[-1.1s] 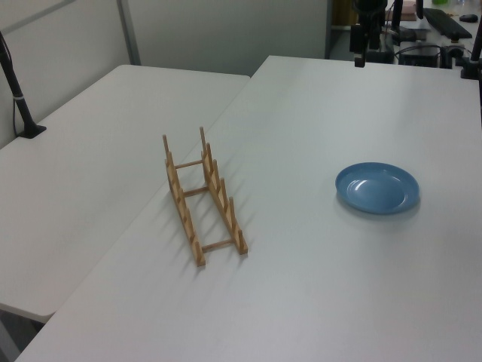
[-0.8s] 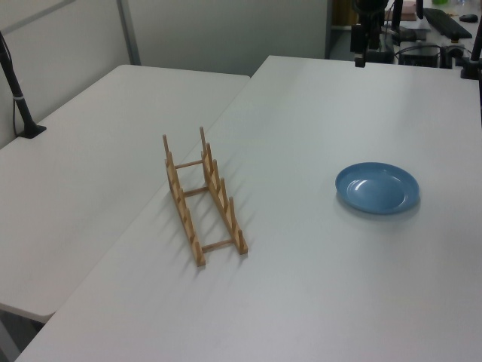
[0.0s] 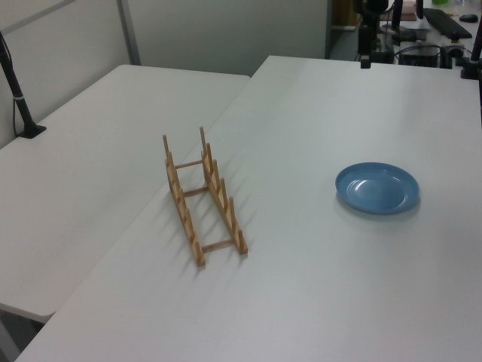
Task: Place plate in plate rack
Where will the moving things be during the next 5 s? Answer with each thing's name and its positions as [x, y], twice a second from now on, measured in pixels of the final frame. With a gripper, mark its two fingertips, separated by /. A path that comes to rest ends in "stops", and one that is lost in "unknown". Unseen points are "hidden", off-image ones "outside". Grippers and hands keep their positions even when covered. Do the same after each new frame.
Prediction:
blue plate: [377, 188] [377, 188] [377, 188] [377, 187] [378, 183] [370, 163] [339, 127] [275, 108] [228, 111] [204, 116] [194, 128]
gripper: [372, 51]/[367, 68] [376, 77]/[384, 93] [377, 130]/[385, 142] [374, 158]/[379, 167] [374, 162]/[374, 163] [364, 138]/[365, 139] [341, 99]/[341, 99] [290, 84]/[289, 84] [257, 86]/[256, 87] [241, 89]/[240, 90] [230, 107]/[229, 108]

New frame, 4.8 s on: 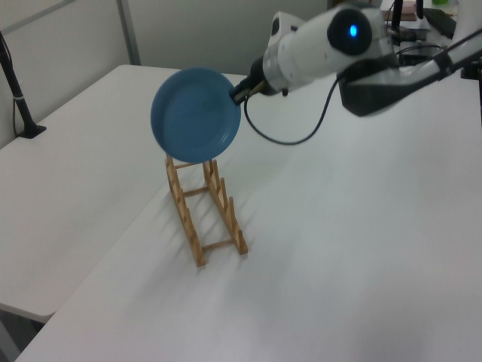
blue plate: [196, 115] [191, 140] [192, 154] [197, 164] [200, 170] stops
gripper: [235, 93]/[233, 94] [228, 116]/[227, 117] [227, 129]/[226, 131] [232, 140]/[231, 141] [240, 143]/[236, 148] [251, 131]/[227, 153] [255, 120]/[223, 139] [272, 105]/[237, 115] [301, 98]/[272, 113] [336, 72]/[324, 92] [355, 52]/[347, 67]

